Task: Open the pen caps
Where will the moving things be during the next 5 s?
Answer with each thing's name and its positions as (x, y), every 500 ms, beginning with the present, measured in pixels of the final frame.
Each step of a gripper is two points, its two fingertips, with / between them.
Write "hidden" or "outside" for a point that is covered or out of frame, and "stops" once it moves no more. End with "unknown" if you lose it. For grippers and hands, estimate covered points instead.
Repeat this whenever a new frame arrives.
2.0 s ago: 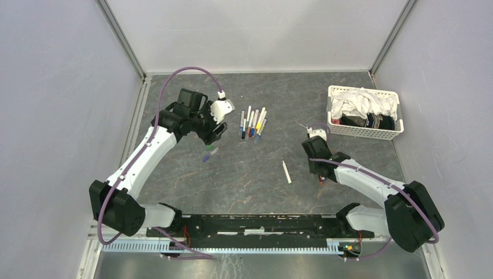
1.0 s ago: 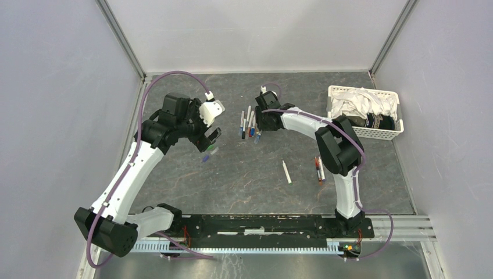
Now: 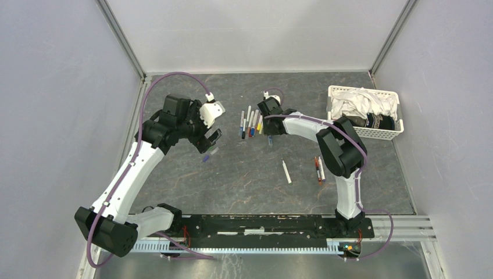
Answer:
white pen with blue cap: (269, 133) (250, 116) (232, 117) (225, 119) hidden hidden hidden hidden hidden (224, 163) (221, 165)
robot's left gripper: (202, 123)/(215, 142) (207, 125)/(220, 143) (221, 131)/(232, 148) (226, 138)/(229, 142) (217, 141)/(218, 143) (205, 158)/(205, 160) (202, 156)/(201, 158) (204, 147)/(202, 168) (211, 155)/(208, 178) (213, 161)/(213, 170) (213, 163)/(213, 166)
robot's right gripper: (270, 132)/(271, 132) (267, 124)/(267, 124) (231, 121)/(231, 121) (227, 122)/(227, 122) (231, 124)/(239, 123) (217, 139)/(225, 135) (214, 162)/(218, 159) (218, 166)/(218, 165) (225, 172)/(225, 171) (222, 169)/(222, 169) (218, 170)/(220, 167)

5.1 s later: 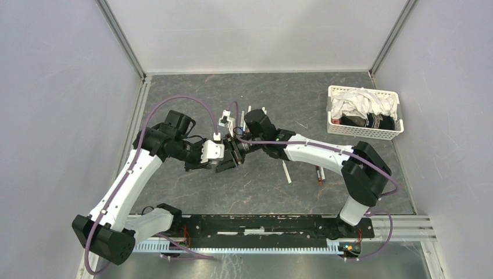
white pen with blue cap: (220, 166) (221, 164) (223, 162) (250, 180) (252, 181) (239, 173) (235, 173) (233, 173) (233, 173) (247, 183) (262, 193)
robot's left gripper: (212, 164)/(211, 167) (211, 165)/(211, 168) (210, 162)/(210, 165) (187, 148)/(187, 148) (216, 162)/(214, 176) (226, 168)/(225, 177) (224, 175)/(223, 178) (224, 171)/(223, 179) (221, 170)/(220, 173) (216, 162)/(215, 165) (217, 170)/(217, 170)
robot's right gripper: (216, 171)/(217, 168) (212, 168)/(213, 167) (212, 165)/(212, 165) (261, 191)/(261, 190) (249, 181)/(250, 181) (230, 174)/(230, 173) (226, 176)/(226, 176) (224, 176)/(224, 175) (222, 172)/(222, 172) (229, 170)/(229, 170) (257, 196)/(257, 195)

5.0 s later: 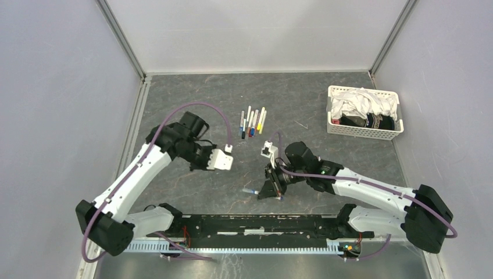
white pen with blue cap: (262, 193) (255, 187) (247, 180) (242, 176) (237, 173) (236, 171) (235, 168) (230, 161) (232, 162) (241, 172) (246, 177)
robot's left gripper: (214, 168)/(214, 168) (226, 174)/(223, 184) (228, 177)/(227, 180) (224, 171)/(223, 174) (226, 161)/(223, 175) (225, 166)/(225, 169) (222, 163)/(222, 166) (218, 155)/(217, 158) (173, 146)/(173, 146) (228, 170)/(224, 185) (235, 169)/(231, 183)
robot's right gripper: (258, 197)/(258, 196) (240, 183)/(240, 183) (236, 180)/(237, 179) (232, 177)/(232, 177) (228, 173)/(228, 173) (227, 172)/(227, 172) (227, 169)/(227, 169) (220, 160)/(220, 160) (262, 196)/(262, 196) (247, 183)/(248, 182) (235, 174)/(235, 174)

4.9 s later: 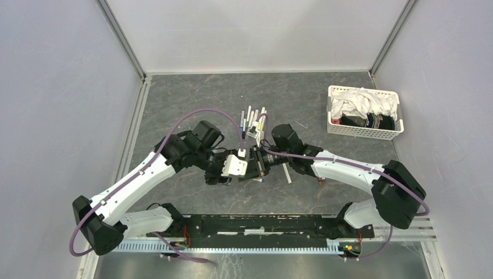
robot's left gripper: (233, 169)/(229, 184) (232, 171)/(231, 175) (228, 166)/(228, 168) (192, 141)/(193, 142) (231, 165)/(228, 178) (235, 173)/(233, 184) (235, 175)/(235, 177) (232, 159)/(231, 162) (233, 153)/(230, 168) (238, 159)/(235, 173) (239, 162)/(237, 168)
robot's right gripper: (240, 179)/(240, 178) (233, 175)/(233, 175) (229, 171)/(229, 171) (257, 184)/(257, 184) (251, 191)/(251, 190) (241, 178)/(242, 177) (240, 178)/(244, 171) (240, 172)/(242, 170) (241, 167)/(242, 166) (246, 170)/(246, 168) (247, 170)/(248, 169)

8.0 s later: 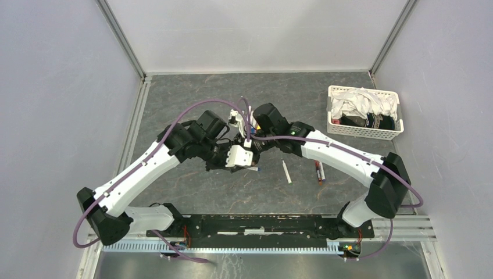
white pen with blue cap: (244, 166) (249, 175) (255, 184) (251, 180) (247, 175) (244, 173) (242, 174) (241, 173) (240, 172) (238, 171) (238, 165)
robot's left gripper: (231, 166)/(230, 169) (183, 140)/(183, 140) (227, 166)/(224, 180) (233, 176)/(232, 178) (233, 173)/(233, 175) (233, 169)/(232, 177) (232, 172)/(231, 176) (229, 170)/(228, 172) stops
robot's right gripper: (231, 169)/(231, 169) (269, 194)/(269, 194) (248, 185)/(248, 185) (233, 179)/(233, 178) (239, 178)/(240, 176) (235, 173)/(235, 173) (232, 174)/(232, 174) (232, 180)/(234, 176) (230, 177)/(232, 173) (226, 174)/(226, 173) (229, 173)/(230, 172)

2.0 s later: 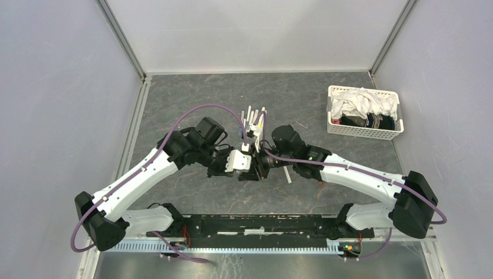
white pen with blue cap: (247, 175) (244, 173) (242, 174) (241, 173) (240, 172) (238, 171) (238, 165) hidden (249, 172) hidden (248, 173)
robot's left gripper: (233, 173)/(233, 175) (233, 168)/(232, 177) (231, 173)/(231, 176) (229, 169)/(228, 172) (227, 167)/(226, 170) (227, 167)/(226, 170) (230, 166)/(229, 168) (210, 142)/(210, 145) (220, 152)/(220, 155) (231, 168)/(230, 170) (232, 167)/(231, 169)
robot's right gripper: (238, 178)/(240, 175) (235, 172)/(235, 172) (232, 174)/(232, 174) (233, 181)/(234, 177) (230, 176)/(231, 172) (226, 174)/(226, 173) (229, 172)/(230, 172) (230, 154)/(230, 153) (261, 194)/(263, 192) (243, 177)/(250, 165) (233, 175)/(233, 175)

